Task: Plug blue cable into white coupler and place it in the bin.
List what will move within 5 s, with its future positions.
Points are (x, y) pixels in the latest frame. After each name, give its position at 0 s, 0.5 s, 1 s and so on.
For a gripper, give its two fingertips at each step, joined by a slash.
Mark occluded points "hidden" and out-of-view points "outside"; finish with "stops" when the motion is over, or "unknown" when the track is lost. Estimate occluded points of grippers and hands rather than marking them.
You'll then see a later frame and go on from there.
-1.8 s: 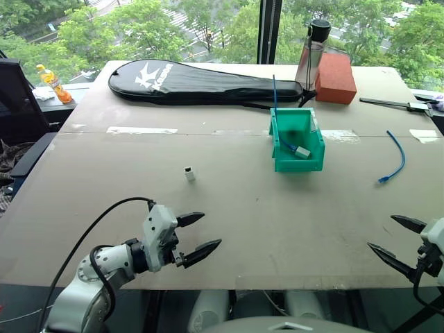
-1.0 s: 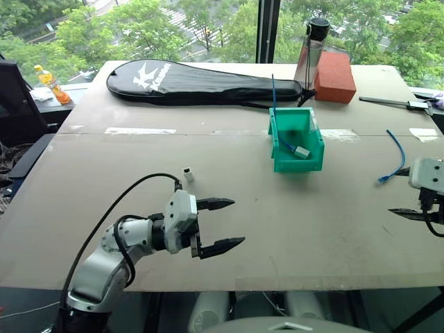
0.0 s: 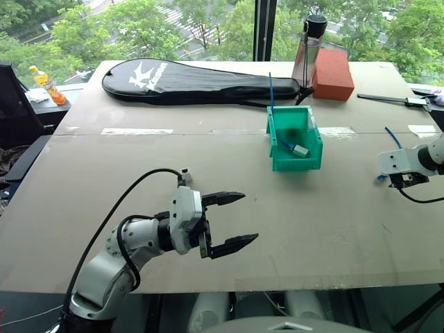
blue cable: (398, 159) (398, 159) (342, 179) (309, 191) (309, 191) (307, 190) (311, 193) (316, 200) (316, 201) (314, 194) (327, 162)
left gripper: (245, 195)/(259, 234) (246, 195)/(259, 235) (234, 196)/(247, 233) (230, 193)/(243, 228) (248, 186)/(257, 219) (270, 187)/(275, 211) (277, 195)/(279, 204) (276, 194)/(277, 207) (275, 187)/(278, 212) (278, 191)/(280, 200) (292, 165)/(292, 171)
right gripper: (386, 169)/(388, 186) (379, 176)/(380, 179) (318, 190)/(319, 193) (281, 185)/(279, 200) (305, 175)/(296, 209) (346, 197)/(331, 233) (350, 205)/(333, 240) (344, 203)/(323, 234) (339, 205)/(317, 236) (338, 209)/(314, 232) (316, 176)/(300, 179)

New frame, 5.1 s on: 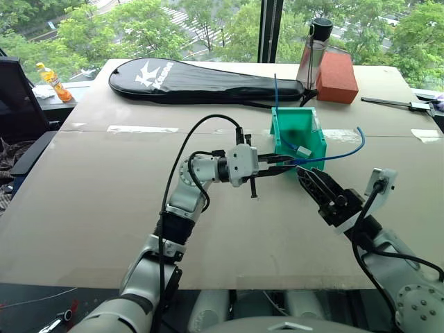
blue cable: (331, 155) (333, 153) (335, 151) (334, 146) (333, 149) (332, 153) (343, 143) (333, 130) (286, 133) (270, 138) (263, 142)
white coupler: hidden hidden hidden (189, 174) (189, 174) (189, 174) (229, 175) (271, 185) (271, 196) stops
left gripper: (295, 158)/(296, 165) (296, 159)/(296, 166) (291, 154)/(293, 169) (185, 145)/(201, 163) (189, 156)/(200, 171) (194, 167)/(200, 178) (237, 172)/(241, 179) (277, 182)/(281, 190) (278, 195)/(280, 203) stops
right gripper: (311, 168)/(297, 166) (300, 157)/(296, 155) (297, 159)/(293, 157) (296, 157)/(293, 155) (295, 161)/(292, 160) (293, 164)/(290, 164) (304, 165)/(301, 166) (302, 166)/(298, 170) (280, 173)/(279, 178) (269, 180)/(267, 186) (270, 182)/(269, 189)

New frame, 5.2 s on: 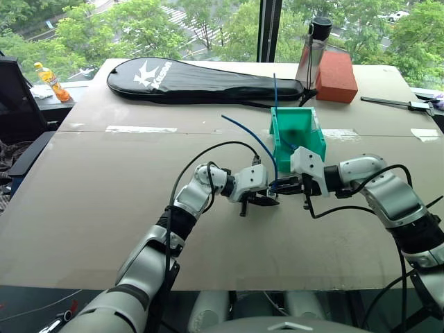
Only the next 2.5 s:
blue cable: (261, 144) (247, 155) (262, 110) (276, 75) (274, 94) (275, 118)
white coupler: (271, 196) (268, 198) (286, 161) (302, 128) (294, 139) (287, 154)
left gripper: (278, 196)/(280, 203) (274, 196)/(276, 203) (293, 161)/(296, 166) (309, 128)/(312, 132) (309, 133)/(312, 138) (277, 127)/(291, 138)
right gripper: (271, 183)/(270, 190) (264, 184)/(264, 191) (324, 177)/(307, 193) (386, 171)/(356, 191) (396, 155)/(364, 182) (379, 158)/(351, 184)

